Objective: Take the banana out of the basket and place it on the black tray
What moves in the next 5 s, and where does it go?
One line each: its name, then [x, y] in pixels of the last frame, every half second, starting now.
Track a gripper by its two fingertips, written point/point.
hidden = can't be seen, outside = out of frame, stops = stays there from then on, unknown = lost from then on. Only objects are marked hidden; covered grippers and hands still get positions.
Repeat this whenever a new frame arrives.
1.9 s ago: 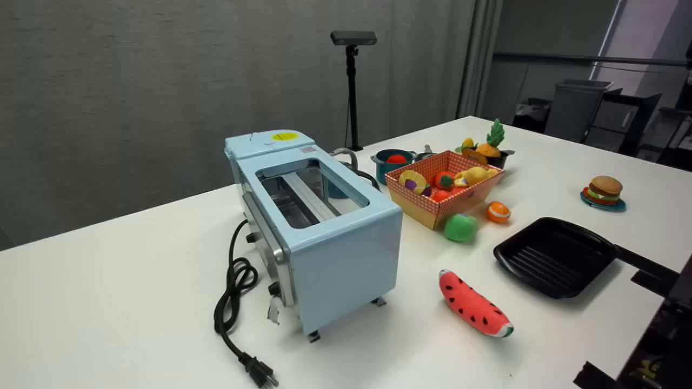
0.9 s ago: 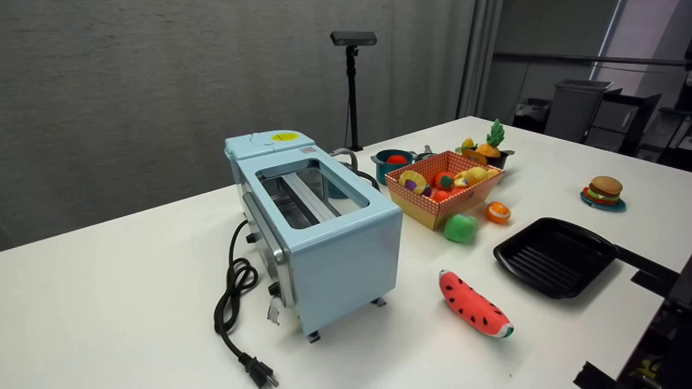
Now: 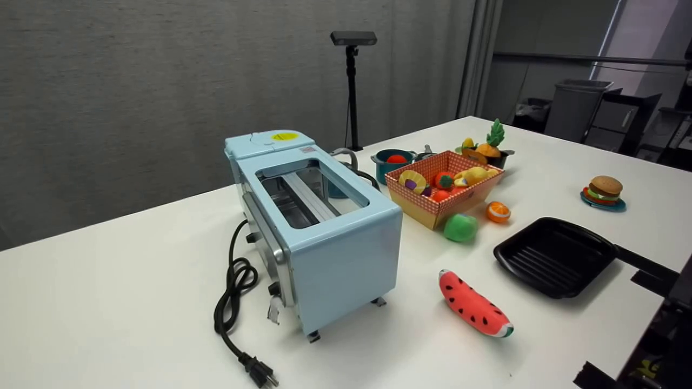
gripper: outside/[690, 112] outside/[690, 112] [683, 110]/[664, 104] [643, 92]/[620, 83] [631, 74]/[600, 63] [631, 56]/[599, 41] [629, 53]/[597, 38] [648, 44]/[613, 29] [612, 27]/[573, 12] [552, 44]/[513, 36] [525, 68]/[489, 71]

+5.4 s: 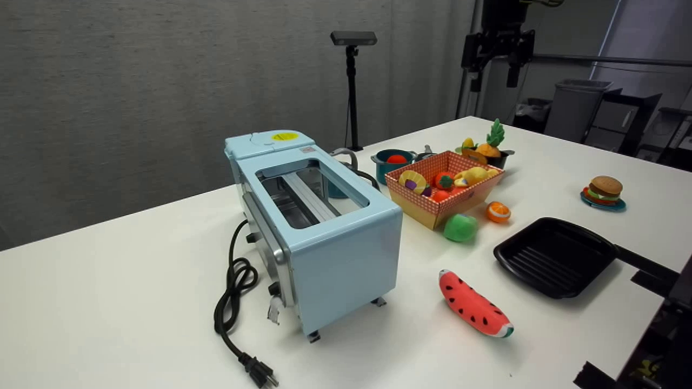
gripper: [511, 87]/[478, 92] [508, 92]/[474, 98] [508, 99]/[475, 105] [504, 121]/[472, 128] [495, 138]/[464, 148] [492, 150]/[461, 161] [492, 153]/[461, 164] [493, 161]/[463, 173] [497, 170]/[466, 182] [498, 174]/[468, 186] [495, 178]/[473, 187]

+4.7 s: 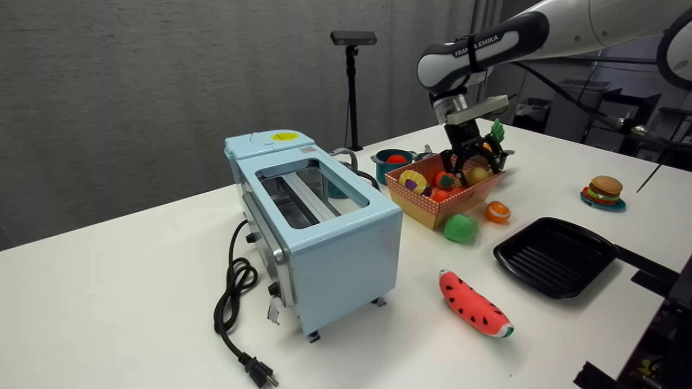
yellow plush banana: [474, 177] [475, 179] [471, 177] [466, 174] [468, 166] [480, 167] [500, 174] [520, 182] [540, 191] [561, 206] [574, 224]
gripper: [498, 174]/[468, 186] [491, 182]/[478, 187] [486, 184]/[481, 186] [476, 176]/[471, 177] [476, 168]/[471, 170] [482, 169]/[477, 171] [510, 179]/[505, 180] [538, 184]/[533, 185] [559, 193]/[554, 195] [578, 209]/[572, 211] [602, 228]/[587, 233]

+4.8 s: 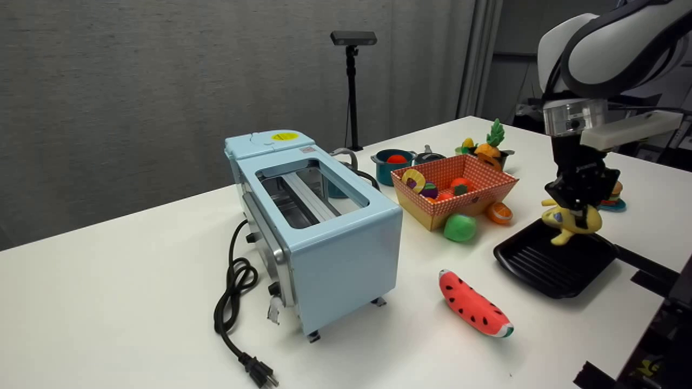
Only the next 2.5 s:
yellow plush banana: [572, 221] [578, 227] [577, 241] [576, 255] stops
gripper: [591, 224]/[585, 226] [604, 228]/[586, 234] [604, 228]/[586, 234] [611, 224]/[577, 235] stops

